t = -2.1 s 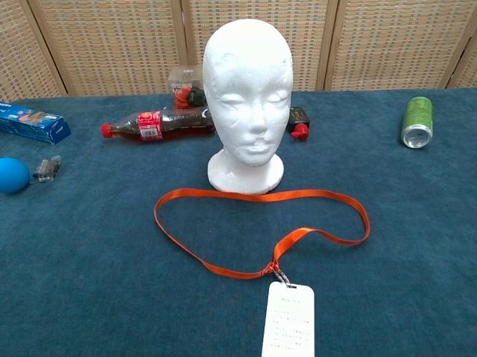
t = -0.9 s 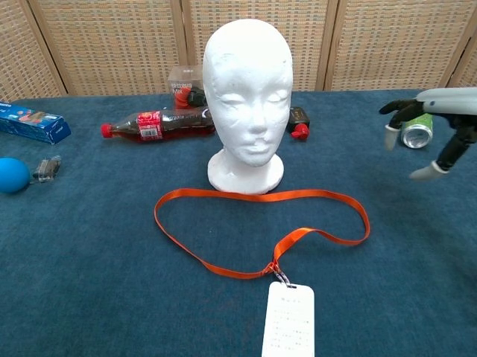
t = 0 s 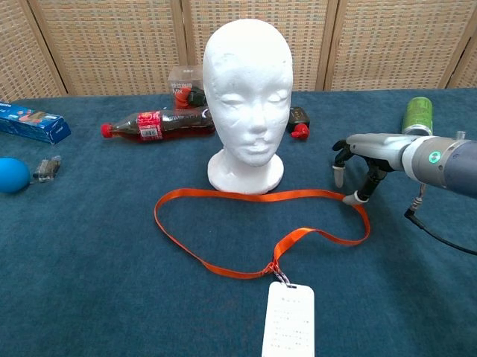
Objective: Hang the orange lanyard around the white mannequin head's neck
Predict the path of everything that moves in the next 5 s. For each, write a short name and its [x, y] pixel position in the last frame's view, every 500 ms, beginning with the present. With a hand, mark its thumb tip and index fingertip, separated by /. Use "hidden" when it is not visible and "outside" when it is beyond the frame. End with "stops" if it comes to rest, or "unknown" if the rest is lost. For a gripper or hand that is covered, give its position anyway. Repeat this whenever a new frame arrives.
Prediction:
orange lanyard with white badge: [267, 266] [267, 266] [270, 266] [274, 266] [274, 264] [274, 263] [273, 262] [272, 261] [270, 258] [264, 248] [257, 204]
left robot hand: outside outside outside outside [99, 182]/[125, 138] [156, 197]/[174, 170] [181, 199]/[191, 187] [187, 197]/[192, 191] [177, 183]/[181, 178] [157, 155]/[163, 150] [150, 84]/[157, 80]
right robot hand: [344, 200]/[339, 186] [338, 202]/[338, 195] [340, 199]/[342, 194] [349, 194]/[351, 188] [345, 185]/[347, 180] [342, 181]/[344, 175] [340, 178]/[342, 173] [339, 177]/[342, 172] [341, 171]/[343, 165] [344, 154]/[345, 148] [347, 76]/[347, 68]

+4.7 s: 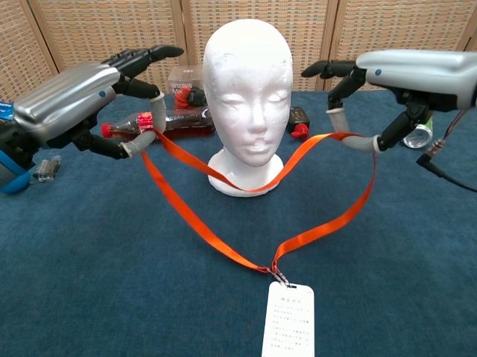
orange lanyard with white badge: [262, 239] [255, 186] [257, 119] [260, 115] [263, 117] [262, 155] [262, 174] stops
left robot hand: [154, 135]/[160, 130] [148, 59]/[155, 55] [149, 25]/[153, 19] [160, 23]/[162, 17] [172, 32]/[177, 26] [177, 52]/[181, 10] [147, 50]/[155, 0] outside outside outside outside
right robot hand: [344, 141]/[344, 135] [348, 43]/[348, 34] [353, 0]/[353, 0] [346, 0]/[345, 0] [342, 0]/[339, 0] [343, 12]/[334, 0] [380, 11]/[365, 0] [431, 6]/[414, 0] [425, 118]/[385, 89] [353, 213]/[304, 181] [327, 235]/[284, 212]

